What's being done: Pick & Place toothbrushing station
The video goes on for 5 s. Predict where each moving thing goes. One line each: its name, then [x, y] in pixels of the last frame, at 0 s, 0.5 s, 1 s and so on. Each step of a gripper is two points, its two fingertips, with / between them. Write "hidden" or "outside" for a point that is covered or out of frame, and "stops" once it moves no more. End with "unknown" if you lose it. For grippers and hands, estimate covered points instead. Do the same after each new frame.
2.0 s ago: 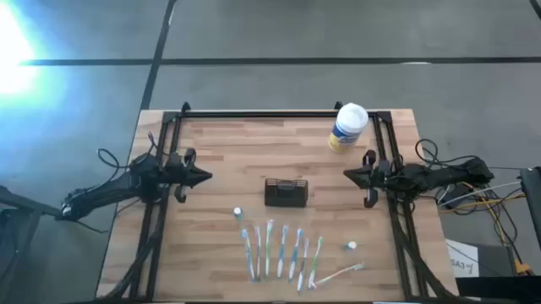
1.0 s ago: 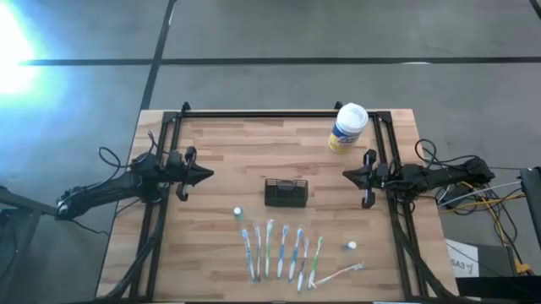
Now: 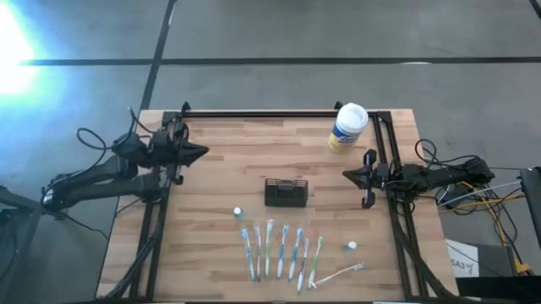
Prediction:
robot's left gripper: [217, 150]/[217, 150] [236, 157]/[236, 158] [243, 163]/[243, 164] [244, 171]/[244, 172] [237, 186]/[237, 186] [239, 197]/[239, 198] [238, 201]/[240, 204] [234, 198]/[242, 212] [230, 200]/[238, 213] [233, 203]/[240, 217] [234, 203]/[242, 217]

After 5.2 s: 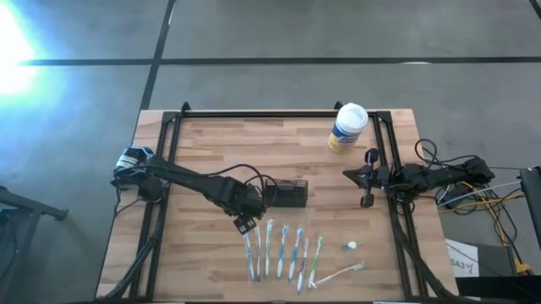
teal toothpaste tube: hidden hidden hidden hidden hidden [243, 206] [240, 197] [236, 187] [236, 182] [235, 180] [237, 170]
robot's left gripper: [235, 204]/[243, 217] [234, 204]/[241, 217] [233, 204]/[241, 218] [235, 206]/[241, 216] [238, 209]/[240, 214] [240, 203]/[242, 209] [231, 185]/[232, 190] [225, 179]/[225, 184] [228, 178]/[228, 183] [225, 178]/[225, 182] [227, 167]/[229, 171]

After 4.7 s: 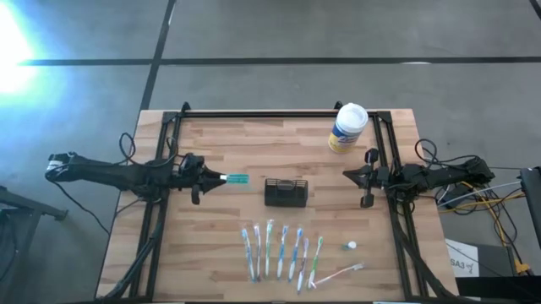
teal toothpaste tube: [234, 178] [248, 172] [275, 177] [284, 183] [285, 188] [286, 189] [286, 192] hidden hidden hidden hidden
robot's left gripper: [225, 175]/[225, 179] [238, 164]/[239, 169] [270, 171]/[270, 177] [280, 176]/[279, 182] [279, 182]/[278, 188] [282, 184]/[281, 189] [281, 186]/[280, 192] stops

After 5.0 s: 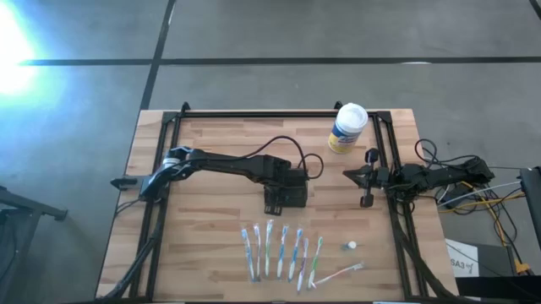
robot's left gripper: [282, 189]/[280, 196] [283, 188]/[282, 196] [281, 185]/[279, 194] [264, 185]/[263, 189] [229, 176]/[229, 176] [225, 176]/[225, 176] stops
robot's right gripper: [343, 173]/[343, 173] [343, 173]/[343, 173] [343, 173]/[343, 173] [343, 173]/[343, 173] [343, 172]/[343, 172] [343, 172]/[343, 172] [345, 170]/[345, 170] [349, 189]/[349, 189] [353, 214]/[353, 214] [354, 244]/[354, 240] [352, 252]/[351, 240]

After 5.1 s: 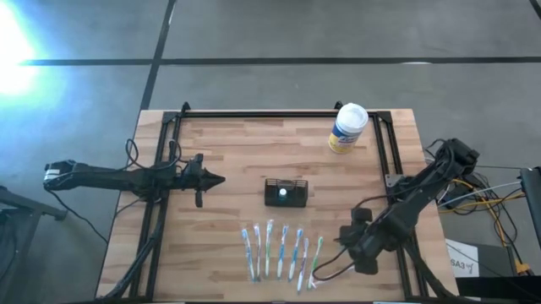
teal toothpaste tube: hidden hidden hidden hidden hidden [335, 211] [335, 207] [336, 203] [336, 187] [316, 187] [301, 185]
robot's right gripper: [352, 253]/[351, 240] [352, 255]/[351, 243] [351, 252]/[351, 243] [349, 248]/[348, 243] [341, 229]/[341, 224] [343, 213]/[343, 208] [345, 207]/[345, 202] [343, 205]/[343, 200] [343, 190]/[344, 184] [324, 189]/[324, 184] [303, 186]/[303, 181]

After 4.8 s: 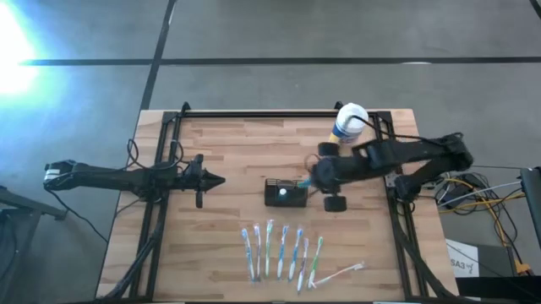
teal toothpaste tube: [308, 182] [291, 190] [287, 191] [287, 191] [288, 191] [289, 191] [289, 194] hidden hidden hidden hidden
robot's right gripper: [313, 185]/[312, 179] [297, 189]/[295, 184] [292, 191]/[291, 186] [292, 190]/[290, 185] [293, 190]/[291, 185] [294, 189]/[291, 184] [294, 194]/[292, 189] [293, 197]/[291, 193] stops

